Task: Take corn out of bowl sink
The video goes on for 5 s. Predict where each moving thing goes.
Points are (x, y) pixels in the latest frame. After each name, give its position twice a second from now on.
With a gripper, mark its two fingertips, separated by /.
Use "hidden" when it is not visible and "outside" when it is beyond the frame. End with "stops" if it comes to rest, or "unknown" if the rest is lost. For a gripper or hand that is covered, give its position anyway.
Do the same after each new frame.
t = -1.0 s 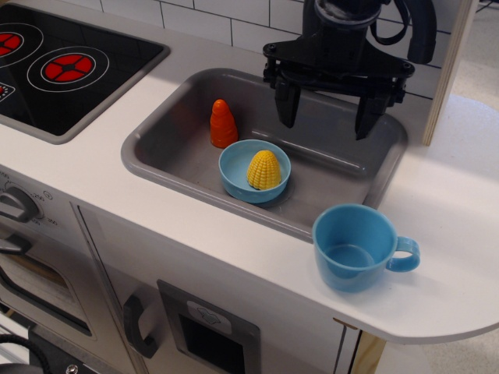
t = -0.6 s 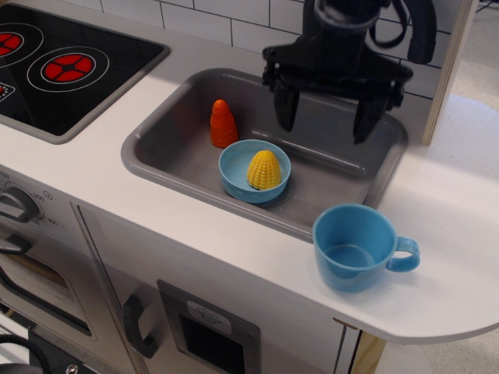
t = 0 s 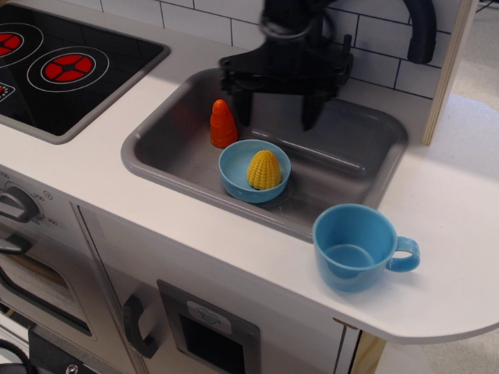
yellow toy corn: (264, 171) (264, 171) (264, 171) (258, 169) (252, 169) (251, 167) (260, 139) (290, 121) (327, 144) (329, 165) (331, 185)
black robot gripper: (245, 125)/(307, 130) (233, 140)/(291, 145) (222, 154)/(278, 161) (223, 163)/(274, 169) (227, 171)/(271, 177) (233, 171)/(269, 174) (243, 143)/(279, 143) (272, 128)/(310, 123) (312, 150)/(348, 146) (313, 164)/(354, 160) (315, 178)/(359, 174)

